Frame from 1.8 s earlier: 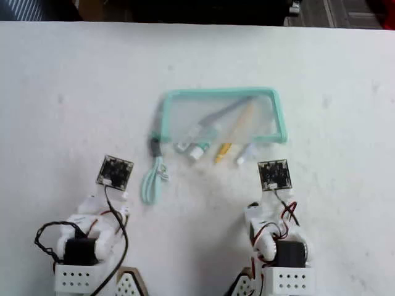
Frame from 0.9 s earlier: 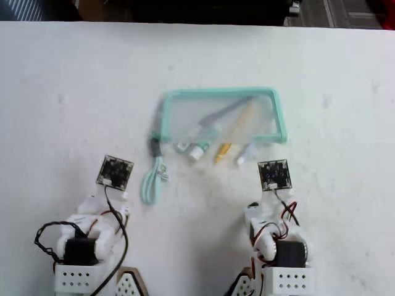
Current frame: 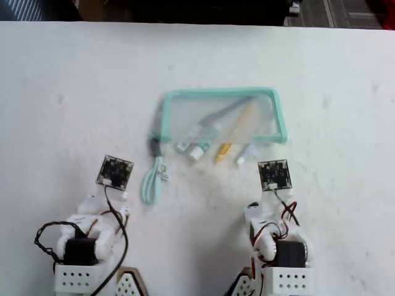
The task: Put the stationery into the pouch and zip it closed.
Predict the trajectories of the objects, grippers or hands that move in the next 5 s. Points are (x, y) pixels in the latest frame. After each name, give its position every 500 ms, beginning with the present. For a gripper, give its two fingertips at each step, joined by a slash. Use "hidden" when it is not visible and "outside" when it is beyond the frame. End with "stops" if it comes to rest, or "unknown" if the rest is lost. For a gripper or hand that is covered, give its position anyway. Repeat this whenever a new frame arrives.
left gripper: (110, 192)/(115, 194) (110, 192)/(115, 194) (110, 192)/(115, 194) (110, 192)/(115, 194) (110, 192)/(115, 194) (110, 191)/(115, 193) (105, 167)/(110, 168) (115, 159)/(120, 161) (89, 155)/(95, 156) (82, 154)/(88, 155) (83, 154)/(88, 155)
right gripper: (262, 197)/(268, 197) (262, 197)/(268, 197) (245, 172)/(259, 169) (252, 165)/(270, 163) (264, 166)/(281, 165) (265, 166)/(282, 165) (265, 166)/(282, 165) (265, 166)/(282, 165) (264, 170)/(280, 168) (262, 172)/(277, 168) (260, 162)/(285, 155)

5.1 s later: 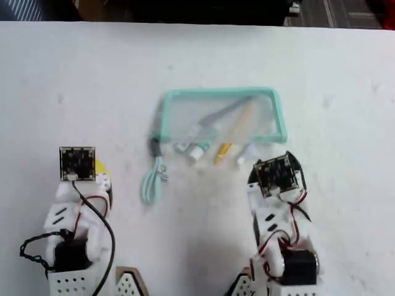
teal mesh zipper pouch: (222, 116) (222, 116) (222, 116) (222, 116) (221, 115) (221, 112) (222, 112) (217, 112) (213, 116) (214, 120) (217, 126)
left gripper: (83, 154)/(88, 155) (75, 156)/(81, 155) (69, 157)/(75, 156) stops
right gripper: (260, 160)/(287, 151) (199, 168)/(219, 152) (150, 172)/(166, 151) (152, 160)/(166, 143) (152, 149)/(167, 136) (154, 144)/(163, 136) (157, 140)/(162, 136) (158, 103)/(164, 98) (189, 71)/(197, 65) (236, 71)/(244, 67) (234, 94)/(242, 90)

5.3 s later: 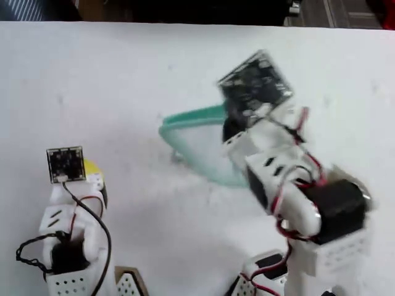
teal mesh zipper pouch: (219, 142) (201, 146) (194, 168) (187, 191) (180, 213) (179, 205) (178, 198) (176, 192) (180, 165) (188, 165) (189, 183)
left gripper: (72, 156)/(77, 155) (122, 142)/(147, 148) (133, 140)/(157, 147) (144, 138)/(167, 145) (155, 135)/(177, 144) (160, 144)/(182, 160) (164, 152)/(187, 177) (166, 158)/(190, 188) (141, 154)/(170, 175) (133, 156)/(165, 174) (128, 165)/(164, 185)
right gripper: (228, 113)/(236, 108) (212, 130)/(220, 125) (207, 145)/(215, 139) (202, 159)/(210, 153) (197, 174)/(205, 167) (190, 168)/(198, 161) (184, 162)/(191, 156) (178, 159)/(186, 152) (181, 163)/(189, 156) (179, 163)/(187, 155) (170, 158)/(178, 151)

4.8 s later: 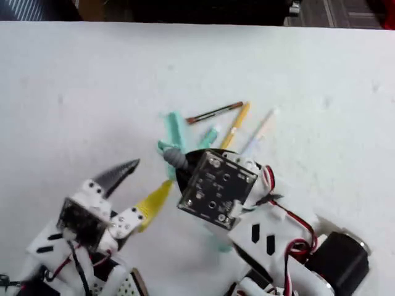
teal mesh zipper pouch: (193, 184) (184, 182) (182, 182) (180, 185) (175, 188) (164, 188) (159, 185) (153, 180) (147, 175) (151, 164) (154, 166)
left gripper: (139, 160)/(172, 180) (112, 173)/(151, 192) (133, 166)/(167, 184) (132, 147)/(166, 161) (112, 135)/(148, 141) (47, 154)/(95, 146) (106, 181)/(150, 203) (121, 163)/(155, 177) (136, 145)/(160, 150) (146, 134)/(160, 136) (150, 137)/(162, 140)
right gripper: (176, 162)/(184, 155) (162, 152)/(169, 146) (171, 151)/(179, 144) (170, 162)/(178, 154) (166, 168)/(173, 160) (150, 156)/(158, 149) (145, 150)/(152, 143) (150, 152)/(157, 145) (154, 155)/(162, 147) (164, 142)/(171, 135) (160, 147)/(168, 139)

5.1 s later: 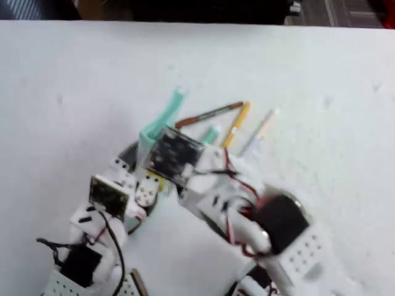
teal mesh zipper pouch: (154, 166) (154, 168) (154, 168) (154, 168) (156, 171) (161, 176) (168, 169) (176, 159) stops
green and white glue stick: (205, 145) (205, 145) hidden (205, 145) (205, 145) (205, 145) (207, 145) (210, 146) (214, 147) (216, 147) hidden
left gripper: (151, 138)/(162, 142) (151, 140)/(163, 144) (151, 140)/(163, 144) (151, 140)/(162, 144) (148, 144)/(165, 150) (142, 152)/(172, 163) (146, 157)/(177, 171) (153, 161)/(181, 179) (159, 165)/(176, 176) (161, 166)/(172, 171) (163, 163)/(173, 167)
right gripper: (158, 149)/(166, 141) (177, 165)/(208, 126) (165, 150)/(193, 118) (158, 149)/(175, 128) (160, 153)/(168, 145) (168, 149)/(175, 141) (165, 150)/(172, 143) (160, 154)/(167, 147) (168, 154)/(175, 148) (175, 138)/(181, 132) (176, 125)/(182, 118)

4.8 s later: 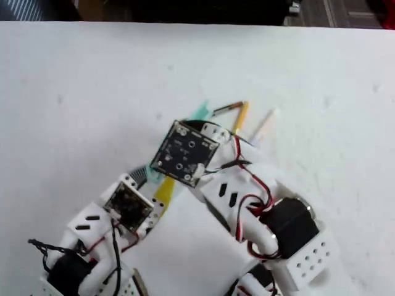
teal mesh zipper pouch: (177, 160) (177, 158) (177, 156) (177, 155) (177, 154) (177, 154) (177, 154) (178, 157) (178, 158) (156, 153) (146, 146)
left gripper: (163, 163)/(173, 168) (163, 162)/(173, 166) (161, 161)/(171, 165) (161, 162)/(171, 167) (162, 164)/(172, 169) (162, 164)/(172, 169) (162, 164)/(172, 169) (163, 167)/(173, 172) (163, 168)/(173, 175) (141, 164)/(152, 169) (131, 152)/(143, 154)
right gripper: (174, 128)/(180, 122) (178, 119)/(185, 113) (187, 104)/(193, 99) (201, 92)/(207, 87) (214, 87)/(220, 82) (215, 87)/(221, 82) (217, 86)/(224, 81) (213, 98)/(240, 77) (217, 156)/(257, 114) (250, 142)/(268, 122) (273, 120)/(285, 117)

